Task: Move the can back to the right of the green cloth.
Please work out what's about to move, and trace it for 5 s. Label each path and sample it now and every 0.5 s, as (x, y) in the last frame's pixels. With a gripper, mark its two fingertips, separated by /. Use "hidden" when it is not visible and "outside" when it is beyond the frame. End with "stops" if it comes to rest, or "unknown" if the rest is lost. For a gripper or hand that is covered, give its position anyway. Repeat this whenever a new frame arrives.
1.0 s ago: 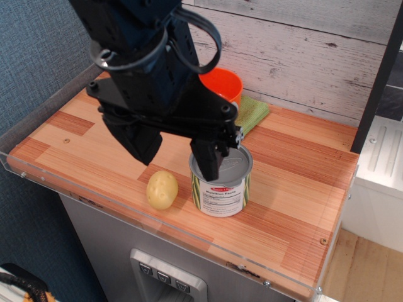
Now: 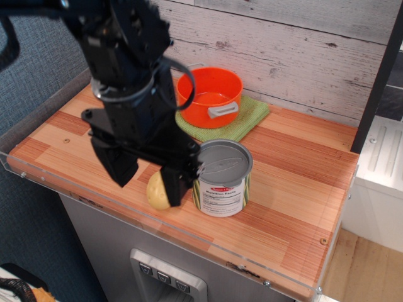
green bean can: (221, 179) (221, 179) (221, 179) (230, 176) (261, 165) (281, 154) (295, 140) (300, 130) stops
black robot gripper: (123, 185)/(176, 205) (144, 186)/(191, 209) (166, 187)/(206, 213) (183, 182)/(223, 210) (217, 165)/(259, 191) (240, 158)/(283, 182) (258, 145)/(301, 167) (259, 135)/(302, 155) (252, 137)/(297, 157) (258, 121)/(310, 140) (292, 113)/(353, 137)

